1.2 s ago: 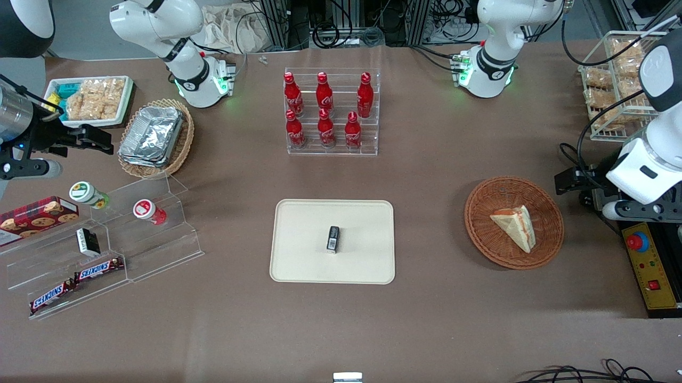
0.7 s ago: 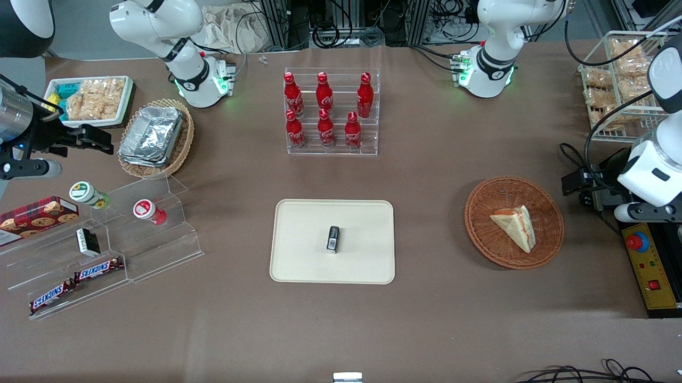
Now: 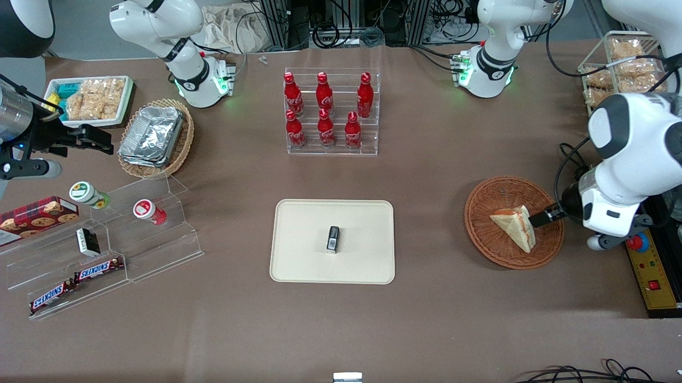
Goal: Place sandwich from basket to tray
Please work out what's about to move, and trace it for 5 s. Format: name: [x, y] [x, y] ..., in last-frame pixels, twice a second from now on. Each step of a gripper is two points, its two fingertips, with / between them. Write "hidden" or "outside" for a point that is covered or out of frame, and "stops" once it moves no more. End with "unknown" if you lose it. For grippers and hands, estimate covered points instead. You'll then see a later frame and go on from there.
triangular sandwich: [516, 227] [516, 227] [516, 227] [516, 227] [518, 231] [523, 228] [495, 225] [426, 235] [392, 247] hidden hidden
gripper: [535, 228]/[564, 213] [517, 231]/[541, 215] [510, 232]/[533, 216] [508, 230]/[528, 217] [514, 230]/[522, 225] [534, 227]/[540, 223] [497, 221]/[502, 219] [420, 224]/[426, 223] [382, 239]/[387, 239] [376, 243]/[382, 243] [374, 246]/[394, 247]

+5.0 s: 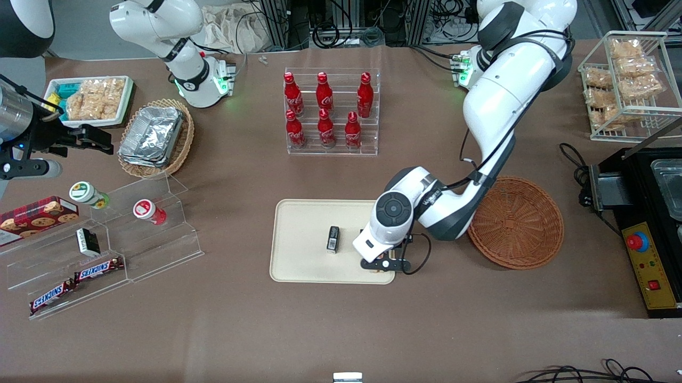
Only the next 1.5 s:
gripper: [373, 246]/[393, 247] [401, 229]/[436, 228] [485, 227]/[525, 225] [545, 192]/[584, 195]

